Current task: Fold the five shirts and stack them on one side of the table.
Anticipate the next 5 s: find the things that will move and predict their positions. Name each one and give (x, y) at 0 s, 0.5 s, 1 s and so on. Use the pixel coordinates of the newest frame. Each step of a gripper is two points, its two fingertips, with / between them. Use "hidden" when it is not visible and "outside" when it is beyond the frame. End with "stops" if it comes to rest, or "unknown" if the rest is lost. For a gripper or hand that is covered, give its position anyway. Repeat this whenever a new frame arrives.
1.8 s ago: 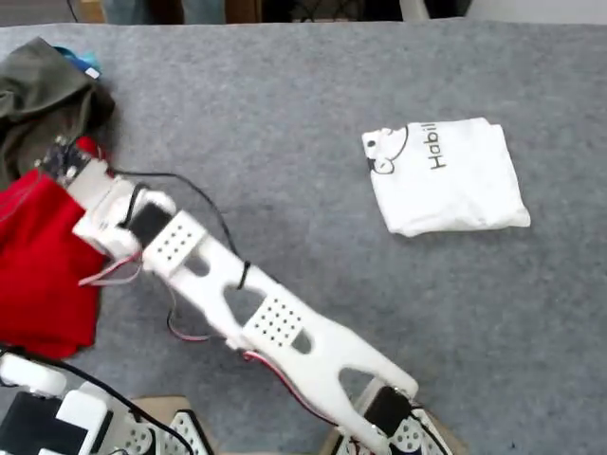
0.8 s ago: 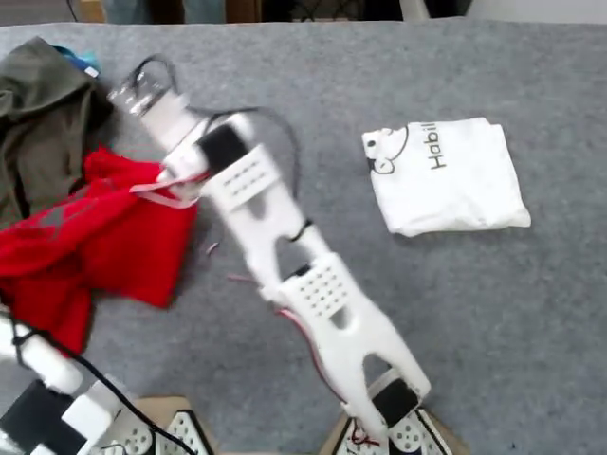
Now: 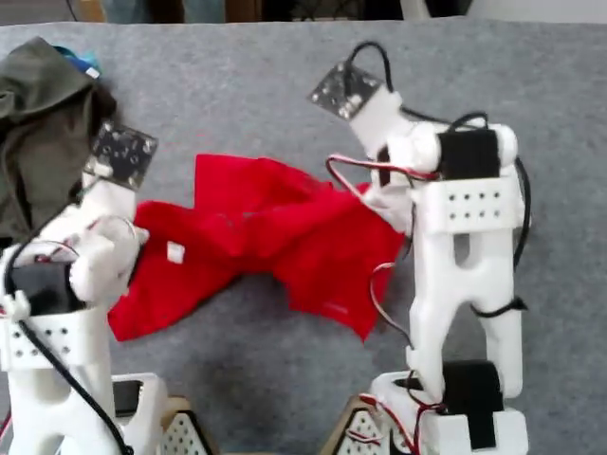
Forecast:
left gripper: (119, 237)/(138, 245) (118, 256)/(138, 260) (125, 252)/(135, 254) (120, 258)/(130, 260) stops
right gripper: (377, 196)/(385, 193) (380, 218)/(389, 215) (406, 190)/(430, 186) (391, 303)/(415, 303) (364, 315)/(387, 311) (360, 299)/(372, 298) (358, 281)/(368, 279) (376, 298)/(391, 296) (367, 307)/(388, 306) (364, 305)/(384, 303) (357, 320)/(376, 317)

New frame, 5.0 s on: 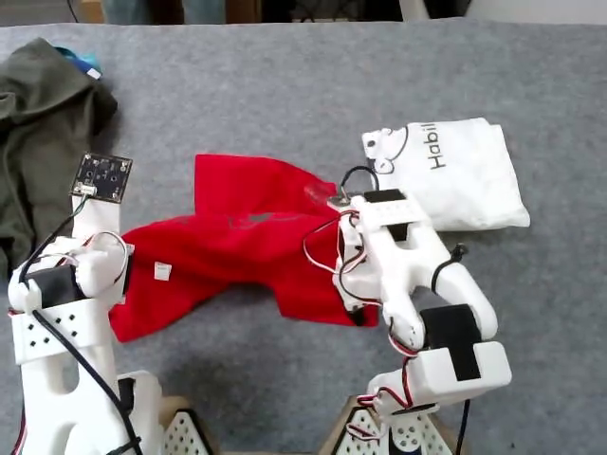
red t-shirt: (258, 245) (258, 245) (259, 246) (252, 241) (245, 237) (300, 190) (318, 205) (301, 223) (279, 215) (256, 207) (255, 204)
left gripper: (120, 257)/(129, 259) (120, 257)/(129, 259) (123, 261)/(133, 263) (110, 239)/(120, 241) (97, 218)/(107, 220) (28, 198)/(32, 204) (0, 219)/(4, 222) (3, 227)/(9, 227) (7, 207)/(15, 206) (11, 187)/(21, 186) (42, 178)/(52, 177)
right gripper: (357, 320)/(376, 317) (354, 310)/(364, 308) (358, 307)/(368, 305) (378, 254)/(388, 253) (398, 201)/(408, 201) (524, 70)/(538, 67) (575, 13)/(590, 9) (540, 10)/(555, 7) (482, 11)/(496, 8) (424, 11)/(437, 9) (390, 34)/(402, 33)

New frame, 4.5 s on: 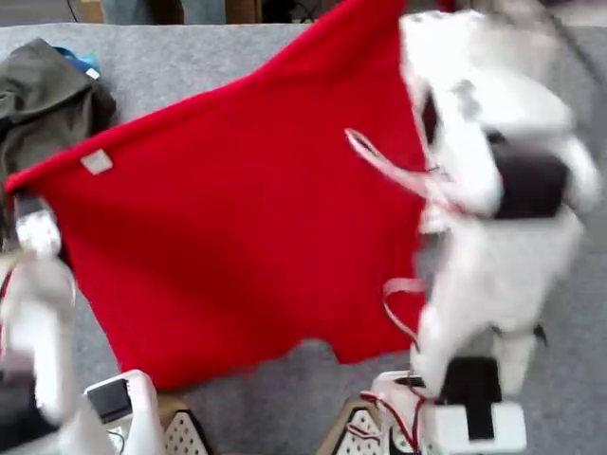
red t-shirt: (256, 207) (255, 204) (253, 202) (251, 199) (251, 206) (251, 213) (251, 218) (250, 220) (249, 221) stops
left gripper: (11, 187)/(21, 186) (42, 178)/(52, 177) (73, 168)/(83, 168) (104, 159)/(115, 159) (109, 197)/(120, 197) (114, 235)/(124, 235) (117, 267)/(128, 267) (115, 273)/(127, 274) (112, 279)/(126, 281) (91, 277)/(116, 273) (66, 227)/(97, 220)
right gripper: (424, 11)/(437, 9) (390, 34)/(402, 33) (356, 58)/(368, 56) (322, 81)/(333, 79) (337, 138)/(347, 136) (351, 195)/(361, 193) (363, 242)/(374, 240) (369, 248)/(382, 246) (374, 254)/(389, 252) (375, 248)/(397, 245) (368, 175)/(391, 172)

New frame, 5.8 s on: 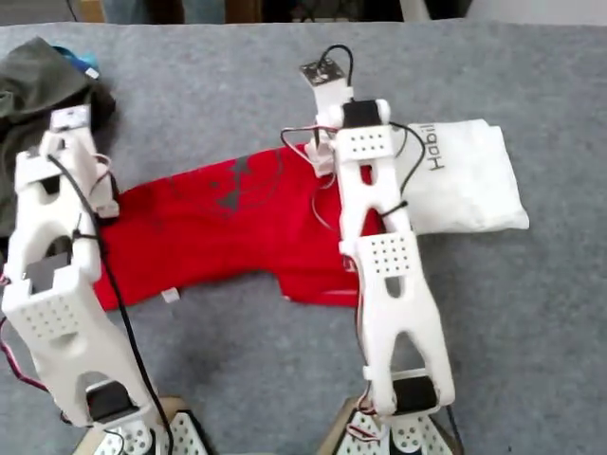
left gripper: (95, 199)/(118, 192) (84, 195)/(100, 188) (86, 196)/(109, 187) (95, 200)/(117, 192) (88, 204)/(112, 197) (93, 225)/(117, 219) (105, 246)/(126, 242) stops
right gripper: (322, 152)/(341, 148) (331, 138)/(351, 134) (339, 126)/(360, 123) (337, 141)/(358, 138) (341, 141)/(362, 137) (339, 196)/(361, 190) (337, 267)/(358, 261) (337, 269)/(357, 263) (336, 279)/(357, 273) (332, 279)/(353, 273) (328, 278)/(348, 271)

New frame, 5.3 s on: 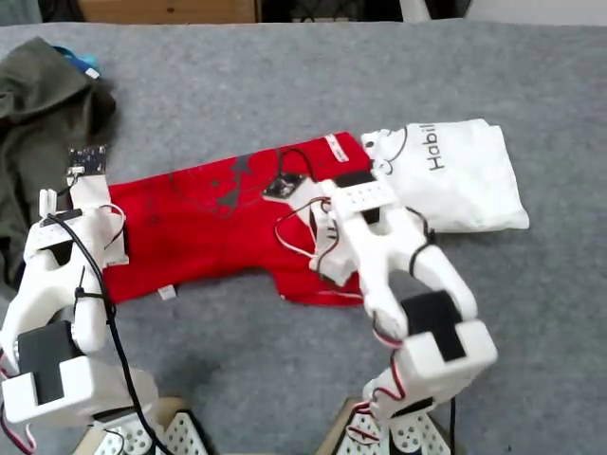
red t-shirt: (242, 220) (242, 220) (242, 220) (242, 220) (242, 220) (242, 220) (241, 219) (238, 216) (234, 212) stops
right gripper: (325, 277)/(345, 269) (332, 276)/(353, 269) (336, 259)/(358, 252) (330, 260)/(351, 252) (318, 280)/(337, 270) (313, 294)/(329, 285) (318, 282)/(328, 277) (318, 253)/(328, 249) (312, 215)/(323, 212) (313, 189)/(323, 186) (314, 163)/(324, 160)

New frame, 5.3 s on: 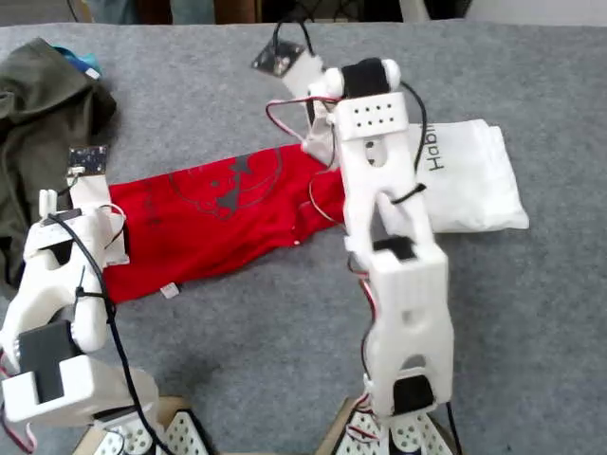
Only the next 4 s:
right gripper: (315, 148)/(324, 144) (301, 154)/(310, 150) (287, 160)/(297, 155) (273, 166)/(283, 161) (273, 185)/(289, 175) (252, 173)/(270, 161) (271, 154)/(289, 145) (313, 167)/(332, 159) (330, 132)/(351, 126)

